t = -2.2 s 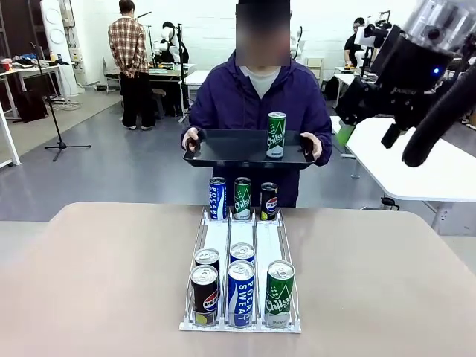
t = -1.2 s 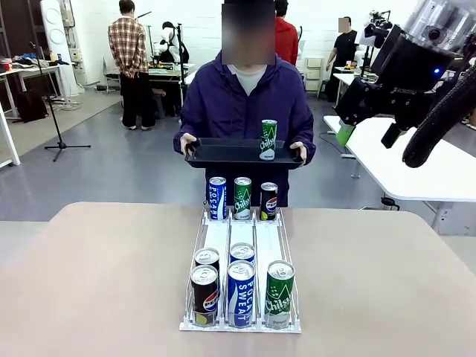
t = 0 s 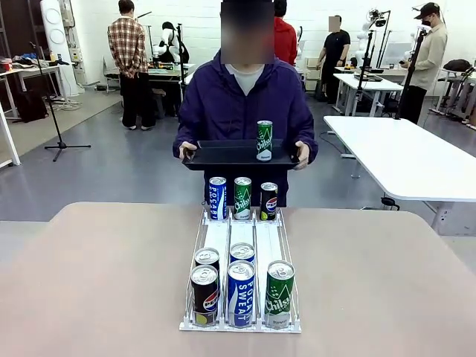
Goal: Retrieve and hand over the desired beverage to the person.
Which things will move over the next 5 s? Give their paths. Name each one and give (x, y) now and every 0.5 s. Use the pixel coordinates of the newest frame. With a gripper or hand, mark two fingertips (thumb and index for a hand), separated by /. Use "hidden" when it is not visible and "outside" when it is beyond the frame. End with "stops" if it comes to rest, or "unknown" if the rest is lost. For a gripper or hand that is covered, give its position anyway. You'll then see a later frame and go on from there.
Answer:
black serving tray: (241, 155) (239, 155) (238, 155) (237, 156) (237, 157) (236, 158) (235, 159) (234, 160) stops
green Chilsung can: (264, 141) (263, 141) (260, 142) (260, 144) (260, 144) (259, 145) (258, 146) (257, 147) stops
black Pepsi can: (269, 202) (269, 202) (269, 202) (269, 196) (270, 149) (270, 146) (268, 171) (267, 196) (266, 201) stops
hand on the left: (196, 148)/(189, 158) (194, 149)/(187, 158) (193, 148)/(187, 159) (193, 150)/(187, 160) (193, 150)/(187, 160) (193, 151)/(186, 161) (192, 151)/(185, 162) (191, 152)/(184, 162) (190, 152)/(182, 162) stops
hand on the right: (296, 144)/(297, 161) (292, 141)/(300, 149) (257, 182)/(274, 196) (262, 177)/(275, 191) (264, 128)/(277, 142) (264, 124)/(276, 138) (262, 151)/(274, 164) (260, 177)/(272, 191) (273, 169)/(277, 182) (290, 152)/(284, 164) (286, 150)/(283, 166)
robot's left gripper: outside outside outside outside outside outside outside outside outside outside (80, 168)/(46, 175)

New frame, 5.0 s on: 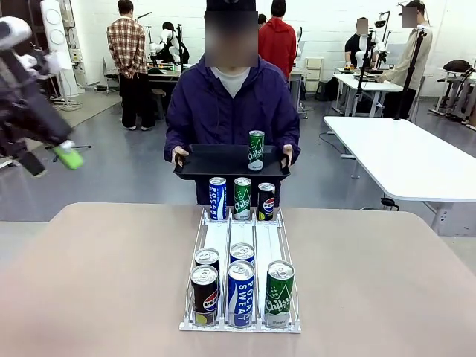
black serving tray: (231, 162) (232, 161) (235, 158) (238, 154) (240, 152) stops
green Chilsung can: (256, 150) (257, 149) (259, 146) (262, 142) (264, 140) (265, 140) stops
hand on the left: (187, 154)/(180, 164) (189, 152)/(181, 163) (191, 149)/(184, 160) (192, 147)/(186, 157) (193, 145)/(187, 155) outside outside outside outside outside outside
hand on the right: (286, 150)/(283, 166) (287, 150)/(284, 165) (288, 145)/(287, 162) (289, 140)/(290, 159) (291, 137)/(292, 157) (293, 136)/(293, 157) stops
robot's left gripper: (80, 168)/(46, 175) (124, 187)/(80, 192) (122, 185)/(79, 190) (144, 201)/(101, 202) (203, 243)/(158, 237) (211, 259)/(167, 253) (215, 261)/(171, 258) (215, 261)/(171, 258) (216, 269)/(172, 266) (218, 275)/(174, 274) (221, 277)/(178, 276)

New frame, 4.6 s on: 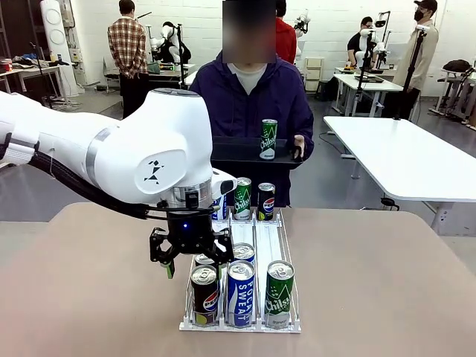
black serving tray: (243, 152) (243, 152) (243, 153) (243, 153) (243, 153) (243, 153) (243, 153) (245, 151) (248, 150) (250, 154) (247, 166)
green Chilsung can: (268, 139) (268, 139) (268, 140) (269, 140) (269, 140) (269, 140) (269, 139) (270, 138) (275, 137) (278, 141) (278, 150)
black Pepsi can: (205, 295) (205, 295) (205, 295) (205, 295) (204, 295) (203, 295) (201, 289) (196, 257) (189, 223) (184, 203) (184, 203)
black Pepsi can: (207, 276) (207, 276) (207, 276) (207, 276) (207, 276) (207, 276) (207, 278) (207, 290) (205, 293) stops
hand on the right: (295, 137)/(296, 156) (295, 137)/(296, 156) (296, 137)/(296, 157) (296, 137)/(296, 157) (296, 137)/(296, 157) (296, 137)/(296, 157) (296, 137)/(296, 157) (298, 135)/(297, 155) (305, 134)/(304, 154) (309, 137)/(309, 159) (312, 146)/(311, 171)
robot's left gripper: (219, 276)/(175, 275) (223, 276)/(180, 275) (221, 274)/(179, 272) (220, 277)/(178, 274) (207, 283)/(195, 282) (204, 284)/(202, 284) (216, 281)/(190, 280) (213, 245)/(185, 241) (206, 193)/(176, 190) (201, 188)/(171, 185) (201, 188)/(171, 185)

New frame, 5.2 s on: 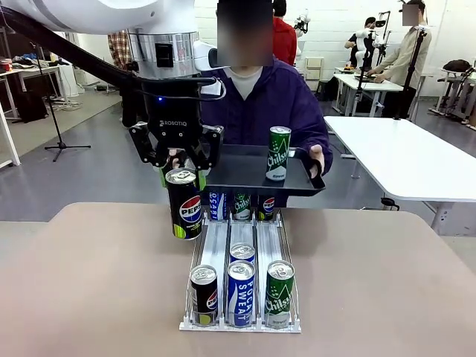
black serving tray: (246, 170) (244, 179) (242, 183) (241, 183) (241, 183) (241, 183) (241, 182) (241, 182) (241, 183) (242, 179) (243, 172)
green Chilsung can: (277, 154) (276, 163) (275, 167) (275, 167) (276, 167) (276, 166) (276, 165) (276, 166) (275, 167) (275, 163) (276, 157)
black Pepsi can: (184, 204) (184, 204) (185, 195) (185, 164) (191, 148) (195, 150) (195, 158) (195, 165) (194, 168) (196, 164) (199, 157)
hand on the left: (180, 152)/(176, 167) (175, 160)/(170, 178) (169, 165)/(168, 184) (166, 167)/(170, 185) (166, 167)/(171, 184) (167, 165)/(171, 183) (167, 165)/(171, 182) (167, 165)/(171, 183) (167, 166)/(172, 184) (169, 162)/(174, 180) (173, 155)/(176, 172)
hand on the right: (312, 150)/(312, 176) (311, 157)/(312, 183) (310, 160)/(311, 187) (311, 161)/(312, 188) (313, 161)/(314, 188) (314, 161)/(314, 188) (314, 160)/(314, 187) (313, 160)/(313, 187) (313, 161)/(313, 188) (312, 158)/(312, 185) (311, 152)/(311, 178)
robot's left gripper: (201, 188)/(171, 185) (201, 188)/(171, 185) (201, 188)/(171, 185) (200, 143)/(174, 143) (204, 137)/(182, 136) (206, 139)/(184, 138) (206, 145)/(185, 144) (206, 155)/(185, 154) (212, 154)/(178, 151) (212, 153)/(178, 151) (209, 145)/(174, 142)

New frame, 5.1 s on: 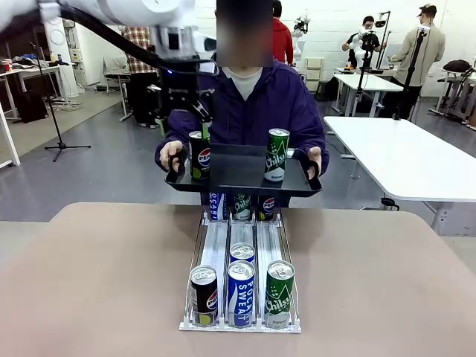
black serving tray: (243, 170) (260, 162) (278, 155) (318, 145) (352, 140) (374, 145) (395, 151) (412, 158) (418, 163) stops
green Chilsung can: (276, 155) (291, 146) (307, 138) (342, 128) (371, 123) (379, 127) (391, 132) (406, 139) (414, 144) stops
black Pepsi can: (199, 155) (221, 150) (244, 144) (300, 138) (354, 137) (387, 143) (415, 149) (432, 157) (438, 162) stops
hand on the left: (173, 153)/(177, 170) (191, 149)/(195, 165) (212, 146)/(216, 161) (269, 143)/(277, 159) (333, 145)/(337, 158) (378, 155)/(376, 164) (414, 164)/(409, 172) (433, 172)/(428, 179) (439, 176)/(434, 184) stops
hand on the right: (311, 151)/(311, 177) (314, 142)/(320, 164) (320, 134)/(329, 152) (343, 131)/(349, 139) (342, 120)/(349, 127) (357, 125)/(360, 132) (372, 132)/(375, 138) (386, 139)/(390, 144) (393, 143)/(393, 148) stops
robot's left gripper: (205, 140)/(169, 136) (166, 156)/(129, 151) (153, 167)/(117, 160) (154, 167)/(118, 160) (148, 165)/(114, 158) (72, 151)/(60, 149) (23, 136)/(15, 140) (28, 129)/(22, 136) stops

